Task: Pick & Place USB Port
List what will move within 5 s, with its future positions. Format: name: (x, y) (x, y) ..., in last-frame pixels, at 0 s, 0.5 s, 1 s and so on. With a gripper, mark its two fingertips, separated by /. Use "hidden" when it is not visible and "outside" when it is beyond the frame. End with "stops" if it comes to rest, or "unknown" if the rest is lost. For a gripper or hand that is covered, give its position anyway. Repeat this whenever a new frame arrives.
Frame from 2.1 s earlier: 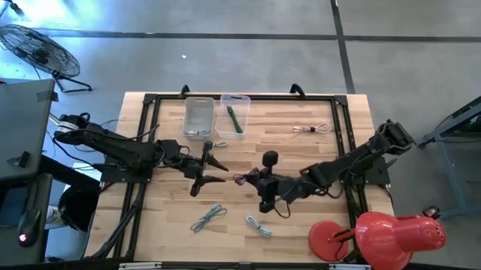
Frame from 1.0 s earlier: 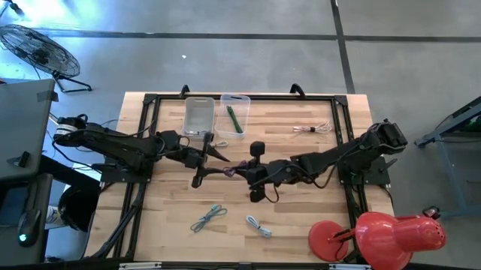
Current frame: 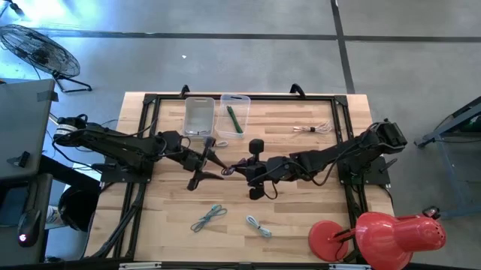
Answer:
purple cable bundle: (232, 168) (233, 167) (238, 170) (235, 163) (227, 138) (226, 113) (230, 113) stops
robot's left gripper: (228, 170)/(224, 180) (231, 167)/(228, 176) (241, 176)/(241, 176) (239, 171)/(239, 171) (231, 145)/(231, 145) (228, 103)/(228, 103) (237, 104)/(237, 104) (237, 108)/(238, 110) (237, 107)/(238, 113) (231, 108)/(233, 114) (232, 101)/(233, 107)
robot's right gripper: (232, 166)/(232, 166) (232, 167)/(232, 166) (234, 169)/(234, 168) (236, 168)/(237, 159) (244, 169)/(247, 157) (246, 170)/(250, 158) (246, 173)/(248, 162) stops

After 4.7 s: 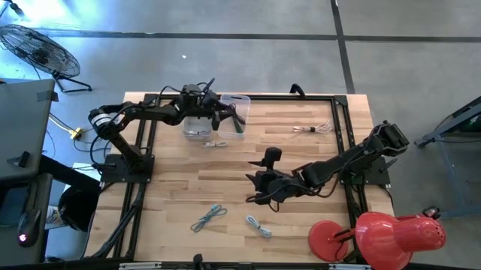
robot's left gripper: (231, 108)/(233, 114) (234, 97)/(235, 103) (239, 103)/(236, 110) (222, 126)/(214, 135) (218, 139)/(214, 149) (220, 143)/(215, 153) (220, 141)/(216, 151) (225, 143)/(221, 153) stops
robot's right gripper: (246, 174)/(249, 163) (247, 174)/(249, 163) (268, 151)/(272, 142) (294, 143)/(298, 134) (308, 144)/(312, 136) (309, 138)/(314, 130) (311, 134)/(316, 127) (307, 128)/(314, 124) (305, 135)/(314, 133) (308, 131)/(314, 125) (313, 129)/(319, 122)

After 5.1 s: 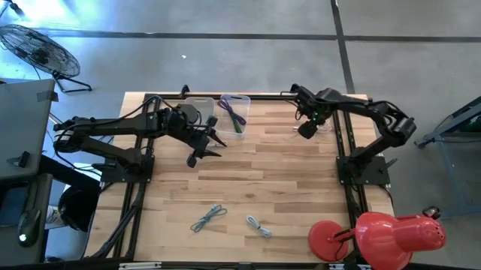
pale pink cable bundle: (313, 128) (313, 128) (313, 129) (313, 130) (305, 130) (280, 146) (265, 155) (261, 159) (259, 161) stops
robot's left gripper: (226, 147)/(222, 155) (226, 147)/(222, 155) (226, 148)/(221, 157) (226, 148)/(221, 157) (225, 145)/(222, 154) (243, 146)/(239, 155) (253, 156)/(248, 165) (254, 156)/(249, 165) (255, 154)/(251, 163) (256, 158)/(251, 167) (258, 159)/(255, 167)
robot's right gripper: (313, 128)/(319, 122) (314, 128)/(320, 122) (312, 135)/(318, 129) (314, 133)/(314, 133) (305, 131)/(305, 131) (285, 143)/(285, 143) (266, 157)/(266, 157) (258, 160)/(258, 160) (257, 163)/(257, 163) stops

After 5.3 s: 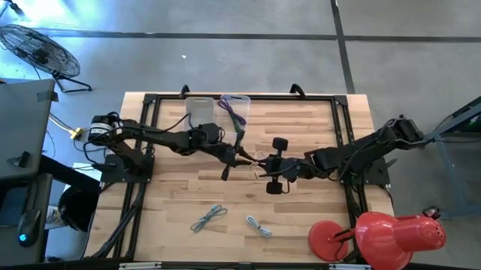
pale pink cable bundle: (258, 163) (247, 146) (237, 132) (235, 124) (235, 121) (236, 121) stops
robot's left gripper: (257, 162)/(257, 163) (255, 157)/(255, 158) (236, 126)/(236, 126) (230, 114)/(229, 114) (231, 114)/(231, 115) (231, 118)/(231, 118) (233, 117)/(231, 120) (240, 116)/(239, 120) (216, 145)/(214, 149) (202, 177)/(199, 181) (203, 182)/(200, 186)
robot's right gripper: (256, 164)/(256, 164) (256, 165)/(258, 158) (256, 164)/(259, 156) (256, 163)/(259, 154) (256, 162)/(258, 154) (256, 162)/(258, 153) (257, 165)/(259, 157) (254, 166)/(257, 157) (254, 185)/(254, 173) (263, 210)/(261, 197) (268, 218)/(268, 207)

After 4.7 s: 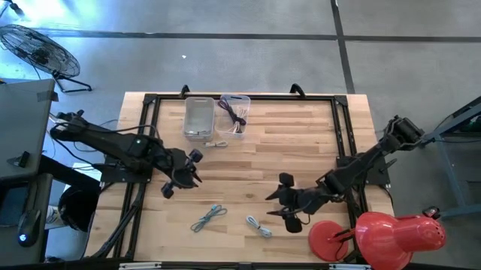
light blue cable bundle: (259, 227) (259, 227) (259, 227) (259, 227) (259, 227) (259, 227) (258, 226) (257, 225) (256, 224) (248, 202) (243, 194)
robot's left gripper: (202, 181)/(199, 185) (203, 182)/(200, 185) (203, 182)/(200, 185) (203, 182)/(200, 185) (203, 181)/(200, 185) (203, 181)/(200, 185) (203, 182)/(200, 185) (203, 184)/(201, 187) (208, 185)/(205, 189) (218, 185)/(216, 189) (231, 185)/(228, 189)
robot's right gripper: (267, 213)/(266, 201) (269, 226)/(268, 215) (267, 234)/(267, 224) (266, 235)/(266, 225) (265, 232)/(266, 222) (263, 234)/(264, 224) (264, 237)/(264, 227) (264, 231)/(264, 227) (261, 223)/(261, 223) (258, 204)/(258, 204) (254, 194)/(254, 194)

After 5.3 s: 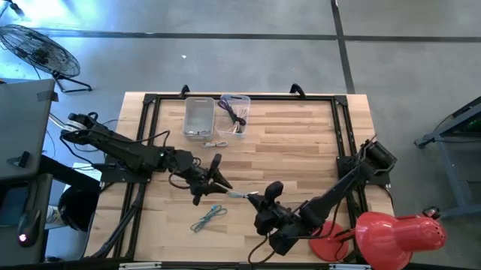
light blue cable bundle: (241, 195) (235, 194) (234, 194) (233, 193) (222, 152) (179, 114) (188, 120) (193, 123) (196, 122) stops
robot's left gripper: (232, 188)/(230, 192) (234, 193)/(232, 197) (233, 196)/(230, 200) (234, 195)/(233, 195) (225, 158)/(225, 159) (183, 116)/(183, 117) (188, 117)/(188, 118) (190, 119)/(189, 121) (194, 112)/(193, 114) (196, 116)/(195, 118) (198, 114)/(195, 121)
robot's right gripper: (249, 195)/(249, 195) (243, 194)/(243, 194) (237, 190)/(237, 190) (236, 190)/(237, 190) (241, 185)/(243, 177) (244, 178)/(247, 169) (242, 171)/(245, 162) (242, 173)/(245, 164) stops

